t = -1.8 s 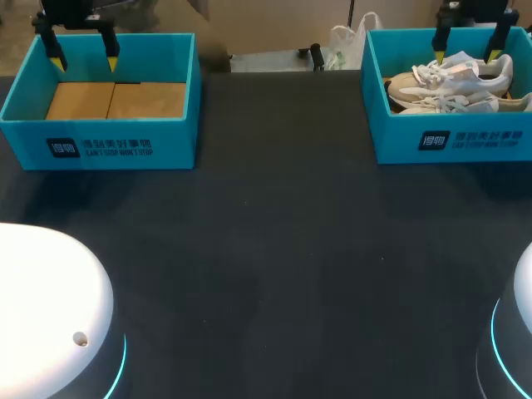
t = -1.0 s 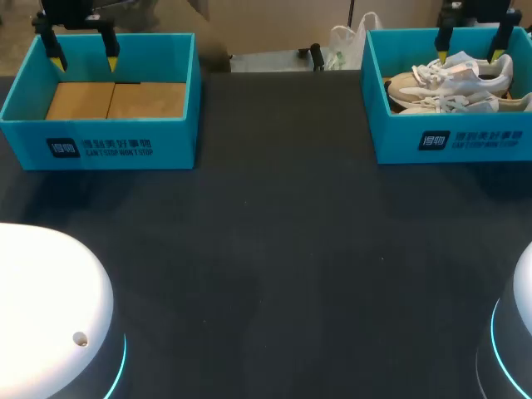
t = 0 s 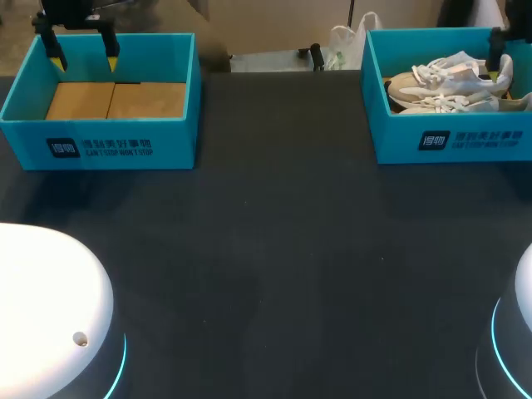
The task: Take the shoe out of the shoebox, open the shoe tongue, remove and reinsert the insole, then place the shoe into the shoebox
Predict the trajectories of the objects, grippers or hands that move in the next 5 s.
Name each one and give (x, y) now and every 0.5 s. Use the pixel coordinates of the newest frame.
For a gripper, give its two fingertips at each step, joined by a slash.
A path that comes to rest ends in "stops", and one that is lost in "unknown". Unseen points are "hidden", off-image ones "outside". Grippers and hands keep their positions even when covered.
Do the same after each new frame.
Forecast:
robot's right gripper: (495, 82)/outside (508, 96)/outside (513, 100)/outside (513, 108)/outside (514, 110)/outside (517, 115)/outside (514, 115)/outside (508, 121)/outside (506, 126)/outside (516, 127)/outside (524, 119)/(530, 119)

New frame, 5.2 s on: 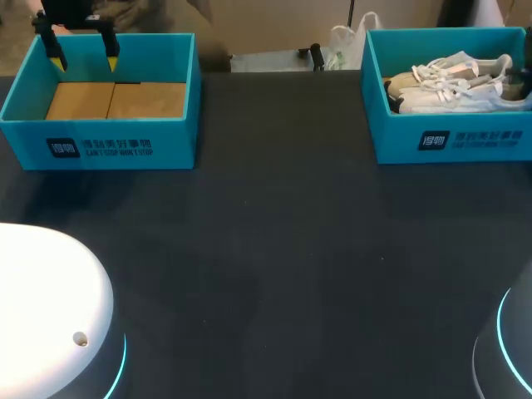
white sneaker: (466, 104) (472, 84) (477, 52) (455, 43) (404, 88) (387, 110) (356, 155) (334, 181) (304, 219) (270, 257) (254, 267)
robot's right gripper: (529, 112)/outside outside outside outside (486, 89)/(494, 89) (476, 110)/(484, 110) (442, 154)/(449, 154) (416, 190)/(423, 190) (387, 224)/(394, 224) (356, 252)/(362, 252) (335, 260)/(341, 260)

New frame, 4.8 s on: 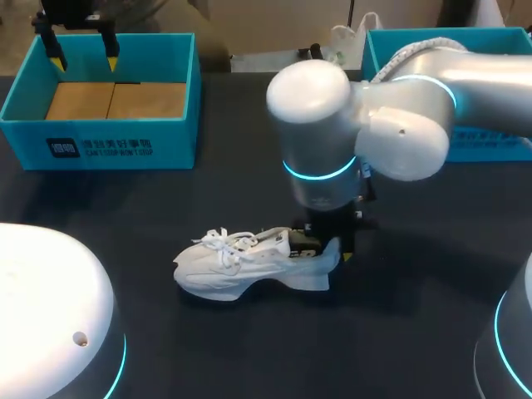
white sneaker: (254, 264) (253, 272) (252, 279) (253, 277) stops
robot's right gripper: (339, 258)/(345, 258) (335, 262)/(341, 262) (334, 268)/(340, 267) (324, 271)/(346, 270) (308, 243)/(356, 241) (326, 234)/(371, 222) (353, 244)/(383, 225) (381, 253)/(385, 235) (407, 261)/(386, 237) (408, 270)/(390, 242) (405, 272)/(390, 241)

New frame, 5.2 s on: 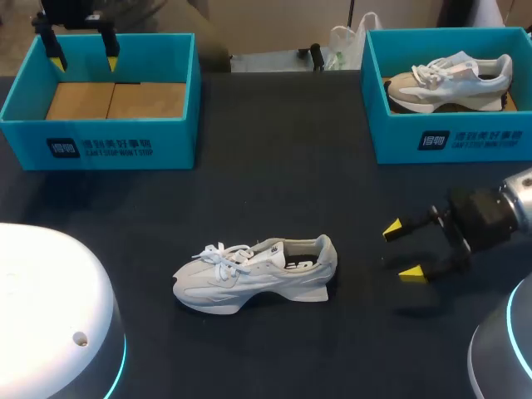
robot's right gripper: (401, 277)/(387, 241) (393, 285)/(383, 247) (372, 286)/(365, 249) (362, 287)/(358, 250) (350, 281)/(345, 246) (338, 287)/(333, 251) (330, 287)/(326, 251) (325, 286)/(321, 251) (321, 289)/(317, 253) (315, 290)/(311, 254) (308, 293)/(306, 257)

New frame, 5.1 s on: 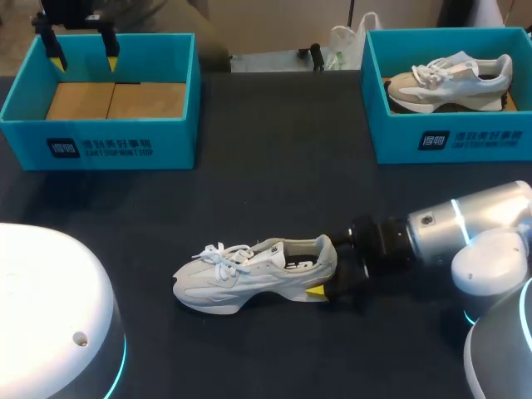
robot's left gripper: (68, 69)/(111, 69) (68, 69)/(111, 69) (68, 69)/(111, 69) (68, 69)/(111, 69) (100, 87)/(143, 85) (115, 99)/(160, 95) (148, 131)/(195, 127) (185, 168)/(234, 162) (208, 195)/(258, 192) (233, 226)/(283, 226) (240, 244)/(288, 248)

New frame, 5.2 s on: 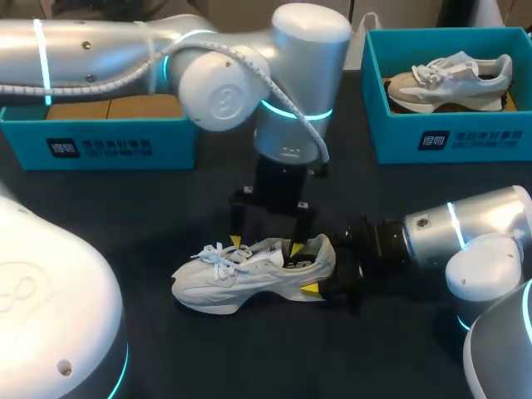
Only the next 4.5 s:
robot's left gripper: (241, 247)/(288, 253) (241, 252)/(283, 257) (245, 250)/(268, 254) (248, 252)/(266, 255) (257, 252)/(259, 252) (233, 247)/(236, 247) (194, 261)/(197, 261) (187, 274)/(189, 274) (166, 270)/(201, 265) (166, 239)/(207, 237)

